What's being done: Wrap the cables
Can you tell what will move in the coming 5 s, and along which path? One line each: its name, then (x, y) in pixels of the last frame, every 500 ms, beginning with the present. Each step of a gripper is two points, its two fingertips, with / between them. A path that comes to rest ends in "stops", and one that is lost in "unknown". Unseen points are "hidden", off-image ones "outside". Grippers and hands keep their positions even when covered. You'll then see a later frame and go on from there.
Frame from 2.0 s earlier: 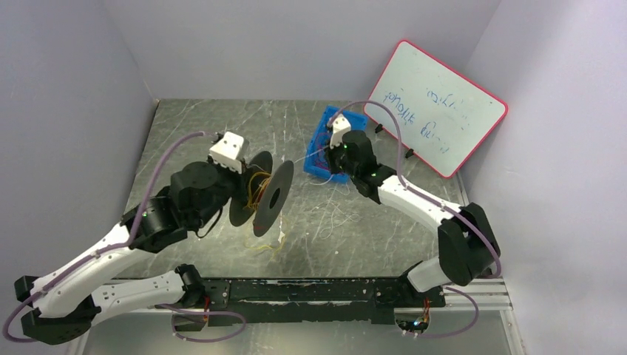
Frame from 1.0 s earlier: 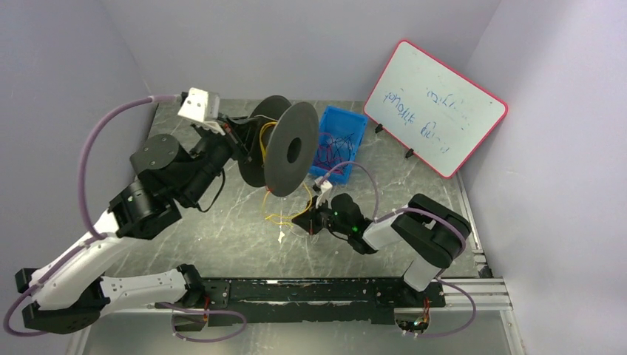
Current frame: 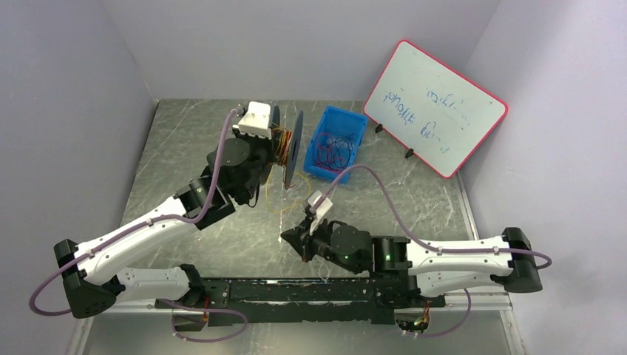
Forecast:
black spool with yellow cable: (283, 147) (279, 174) (274, 193) (272, 201) (278, 184) (282, 159) (281, 151) (279, 158) (279, 170) (279, 184) (279, 194)
thin white cable: (293, 221) (292, 227) (306, 179) (315, 158) (311, 176) (297, 186) (289, 198) (293, 207) (302, 202) (306, 178) (307, 169)
robot's left gripper: (270, 124)/(271, 124) (268, 149)/(268, 150) (265, 162)/(266, 162) (270, 180)/(270, 180) (269, 158)/(269, 158) (274, 130)/(274, 130) (268, 123)/(268, 124) (262, 130)/(263, 130) (263, 143)/(264, 143) (268, 160)/(268, 160) (269, 167)/(270, 167)
robot's right gripper: (282, 233)/(282, 233) (286, 193)/(286, 193) (329, 131)/(329, 131) (353, 134)/(353, 134) (333, 191)/(333, 191) (308, 227)/(308, 227) (299, 238)/(299, 238) (284, 235)/(284, 235) (293, 199)/(293, 199) (297, 151)/(297, 151) (302, 141)/(302, 141)

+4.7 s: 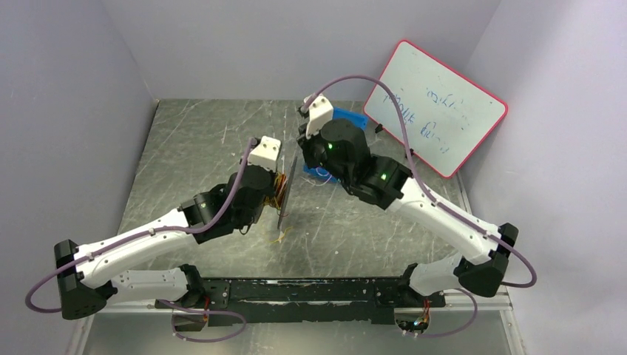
black spool with yellow cable: (278, 190) (280, 198) (277, 186) (274, 165) (280, 146) (287, 146) (284, 166) (277, 181) (274, 190) (270, 183) (270, 171)
thin white cable: (305, 168) (310, 170) (301, 178) (290, 175) (285, 178) (286, 188) (286, 191) (290, 178) (300, 170) (291, 170) (284, 168)
robot's left gripper: (268, 164)/(269, 165) (276, 173)/(276, 174) (271, 162)/(271, 162) (259, 140)/(259, 140) (267, 118)/(267, 118) (271, 116)/(272, 116) (270, 139)/(271, 140) (265, 156)/(265, 156) (265, 164)/(266, 164) (261, 164)/(261, 165) (254, 151)/(254, 151)
robot's right gripper: (300, 140)/(300, 140) (310, 147)/(310, 147) (313, 184)/(313, 184) (311, 209)/(311, 209) (297, 233)/(297, 233) (281, 244)/(281, 244) (284, 214)/(284, 214) (296, 160)/(296, 160) (302, 142)/(302, 142) (306, 165)/(306, 165) (312, 189)/(312, 189)

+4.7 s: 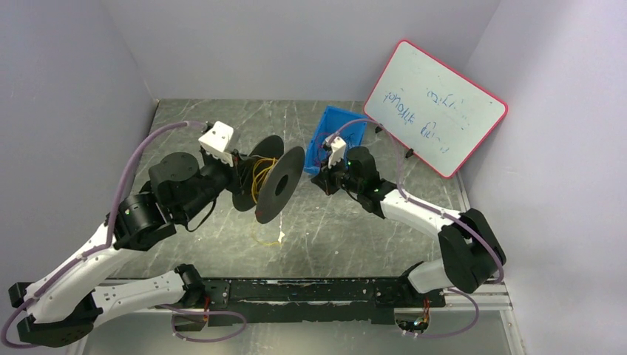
black spool with yellow cable: (268, 178) (271, 164) (274, 150) (278, 145) (283, 162) (281, 180) (276, 190) (270, 196) (268, 198) (273, 195) (277, 181)
thin white cable: (285, 168) (283, 169) (281, 171) (281, 176) (284, 185) (287, 181) (290, 171) (288, 173) (280, 181) (279, 183) (282, 162)
robot's left gripper: (255, 157)/(255, 158) (249, 140)/(250, 140) (258, 124)/(259, 124) (267, 120)/(268, 120) (269, 136)/(270, 136) (269, 153)/(270, 153) (269, 162)/(270, 163) (267, 173)/(268, 174) (261, 171)/(261, 171) (263, 163)/(264, 164) (266, 150)/(266, 150)
robot's right gripper: (312, 179)/(312, 179) (308, 204)/(308, 204) (293, 233)/(293, 233) (281, 245)/(281, 245) (282, 223)/(282, 223) (288, 185)/(288, 185) (307, 143)/(307, 143) (311, 146)/(311, 146) (306, 183)/(306, 183) (298, 216)/(298, 216) (282, 239)/(282, 239)

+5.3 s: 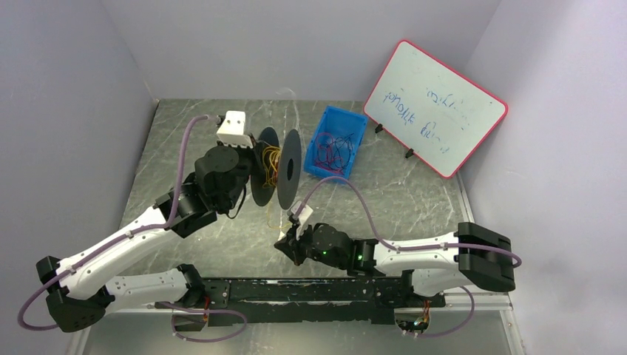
black spool with yellow cable: (275, 167) (272, 165) (273, 174) (272, 198) (267, 228) (270, 249) (270, 255) (270, 259) (271, 254) (280, 228) (288, 205)
thin white cable: (284, 128) (277, 128) (280, 137) (288, 163) (273, 207) (274, 229) (275, 234) (276, 236) (276, 233) (281, 210) (287, 194)
robot's left gripper: (262, 141)/(263, 141) (258, 138)/(259, 138) (263, 146)/(264, 146) (270, 169)/(270, 169) (274, 201)/(274, 202) (282, 224)/(282, 225) (285, 231)/(285, 232) (285, 231)/(285, 232) (282, 230)/(282, 230) (283, 198)/(283, 199) (279, 173)/(280, 174)
robot's right gripper: (276, 244)/(276, 244) (284, 234)/(285, 233) (296, 209)/(306, 200) (314, 175)/(326, 166) (322, 172)/(335, 161) (320, 199)/(333, 191) (316, 219)/(324, 214) (317, 225)/(320, 223) (320, 221)/(320, 221) (333, 219)/(333, 219) (331, 221)/(331, 221)

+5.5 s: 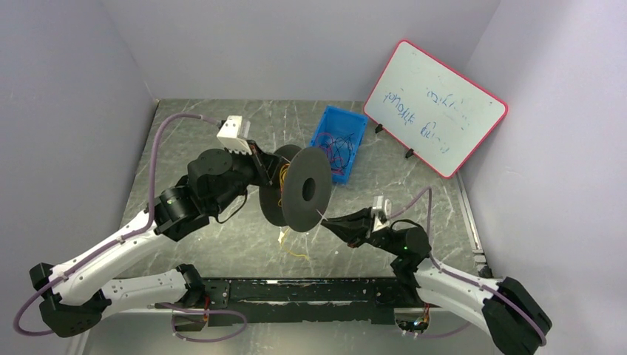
black spool with yellow cable: (296, 187) (291, 186) (286, 186) (286, 183) (294, 177) (294, 169) (295, 163) (298, 159) (300, 161) (299, 157) (291, 157)
thin white cable: (294, 181) (289, 181) (283, 180) (283, 178) (289, 173) (289, 168) (288, 162) (289, 158) (291, 160) (290, 156) (284, 157)
robot's left gripper: (280, 155)/(280, 155) (278, 151)/(278, 151) (272, 149)/(272, 149) (273, 147)/(274, 147) (280, 140)/(280, 140) (281, 142)/(281, 142) (273, 141)/(273, 141) (275, 138)/(275, 138) (276, 143)/(276, 143) (274, 146)/(275, 146) (266, 144)/(266, 144)
robot's right gripper: (322, 221)/(322, 221) (309, 230)/(309, 230) (304, 229)/(304, 229) (296, 222)/(296, 222) (294, 215)/(294, 215) (287, 207)/(287, 207) (286, 191)/(286, 191) (285, 174)/(285, 174) (283, 174)/(285, 172) (281, 181)/(290, 175) (268, 197)/(285, 186)

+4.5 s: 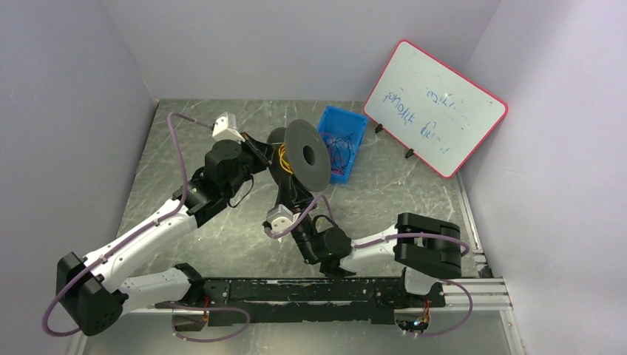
black spool with yellow cable: (299, 157) (291, 157) (273, 147) (254, 138) (271, 150) (273, 163) (274, 168) (275, 173) stops
thin white cable: (290, 156) (284, 157) (268, 149) (252, 140) (270, 151) (273, 164) (274, 169) (275, 174) stops
robot's left gripper: (274, 146)/(275, 146) (266, 144)/(266, 144) (246, 136)/(247, 136) (227, 128)/(227, 127) (248, 137)/(248, 137) (252, 152)/(252, 151) (254, 161)/(255, 160) (247, 166)/(251, 161) (237, 170)/(245, 162) (226, 171)/(234, 162) (212, 156)/(226, 147)
robot's right gripper: (281, 181)/(289, 176) (268, 198)/(285, 186) (281, 190)/(308, 174) (310, 193)/(335, 179) (321, 206)/(344, 195) (319, 214)/(343, 202) (320, 215)/(344, 203) (321, 212)/(344, 201) (320, 213)/(343, 201) (321, 213)/(344, 202) (322, 213)/(345, 206)

